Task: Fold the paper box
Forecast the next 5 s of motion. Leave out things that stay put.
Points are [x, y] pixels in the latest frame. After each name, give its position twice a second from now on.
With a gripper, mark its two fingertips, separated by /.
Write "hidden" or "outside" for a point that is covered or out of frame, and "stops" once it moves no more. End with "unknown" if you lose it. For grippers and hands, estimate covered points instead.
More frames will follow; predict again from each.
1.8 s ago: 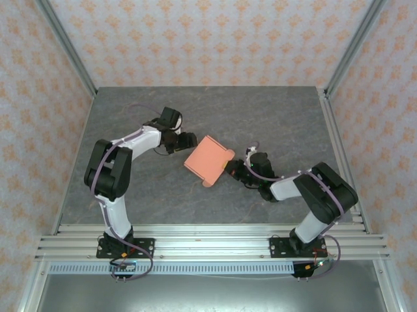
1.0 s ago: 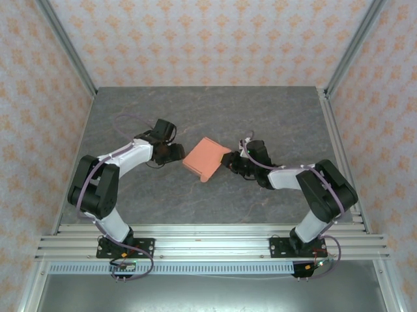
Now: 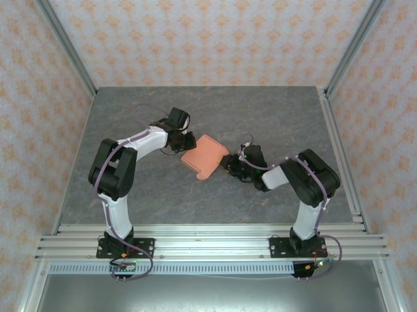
salmon-pink paper box: [204, 156] [202, 153] [200, 150] [207, 154] [207, 155] [207, 156] [208, 156] [212, 155] [215, 157] [215, 160] [214, 162]
robot's left gripper: [190, 147]/[193, 146] [191, 145]/[193, 145] [190, 142]/[192, 141] [188, 145]/[195, 145] [174, 150]/[191, 149] [197, 174]/[213, 174] [184, 158]/[207, 157] [170, 154]/[191, 153] [188, 135]/[204, 134] [194, 144]/[205, 143] [193, 145]/[206, 145]
robot's right gripper: [220, 162]/[221, 164] [213, 158]/[216, 160] [210, 156]/[213, 159] [240, 155]/[247, 158] [228, 144]/[237, 142] [220, 141]/[228, 139] [218, 152]/[225, 150] [222, 157]/[230, 155] [232, 156]/[244, 157] [228, 165]/[238, 165] [229, 167]/[239, 167]

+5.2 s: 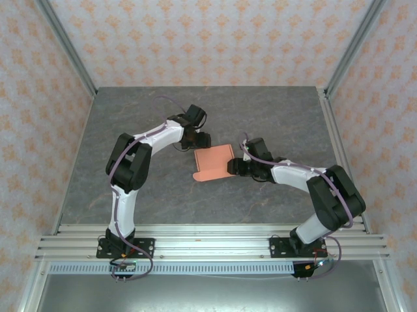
robot's right gripper: [229, 167]/[239, 168] [230, 167]/[239, 168] [229, 168]/[238, 168] [228, 170]/[236, 171] [229, 170]/[235, 171] [229, 171]/[235, 172] [229, 172]/[234, 173] [229, 176]/[234, 177] [229, 176]/[238, 177] [233, 168]/[246, 168] [227, 171]/[239, 171]

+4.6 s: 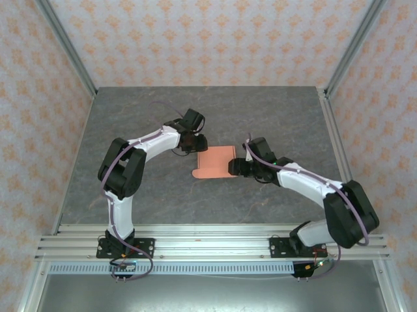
robot's right gripper: [231, 168]/[244, 168] [226, 171]/[237, 172] [225, 172]/[235, 173] [224, 174]/[235, 176] [223, 175]/[233, 177] [223, 176]/[231, 177] [221, 174]/[228, 176] [228, 172]/[237, 173] [232, 171]/[241, 171] [233, 171]/[243, 171] [232, 167]/[244, 167]

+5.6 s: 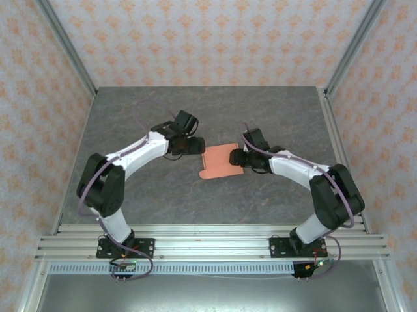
robot's left gripper: [184, 150]/[200, 148] [191, 175]/[210, 173] [202, 172]/[219, 169] [199, 173]/[217, 171] [199, 174]/[218, 171] [201, 174]/[220, 171] [202, 174]/[220, 172] [203, 176]/[220, 174] stops

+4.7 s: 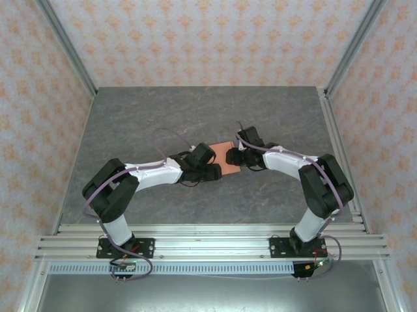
robot's left gripper: [204, 176]/[218, 174] [205, 175]/[217, 174] [200, 173]/[214, 172] [196, 170]/[212, 170] [194, 145]/[214, 147] [198, 140]/[213, 144] stops
robot's right gripper: [229, 159]/[237, 159] [229, 158]/[237, 159] [228, 159]/[236, 159] [227, 159]/[236, 159] [227, 159]/[237, 159] [226, 159]/[239, 160] [231, 166]/[243, 167] [230, 173]/[243, 175] stops

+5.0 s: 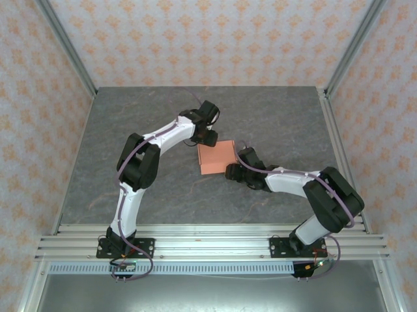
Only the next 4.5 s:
salmon-pink paper box: [218, 157] [218, 156] [218, 155] [217, 152] [217, 150] stops
robot's left gripper: [201, 140]/[211, 142] [203, 140]/[211, 142] [205, 139]/[212, 141] [206, 139]/[212, 140] [203, 135]/[209, 137] [200, 135]/[208, 136] [202, 134]/[211, 135] [208, 133]/[210, 133] stops
robot's right gripper: [229, 171]/[241, 173] [229, 169]/[240, 171] [229, 168]/[240, 170] [230, 166]/[239, 168] [227, 154]/[234, 157] [229, 153]/[237, 157] [231, 157]/[239, 160] [232, 159]/[237, 161] [228, 158]/[231, 159] [227, 157]/[227, 157]

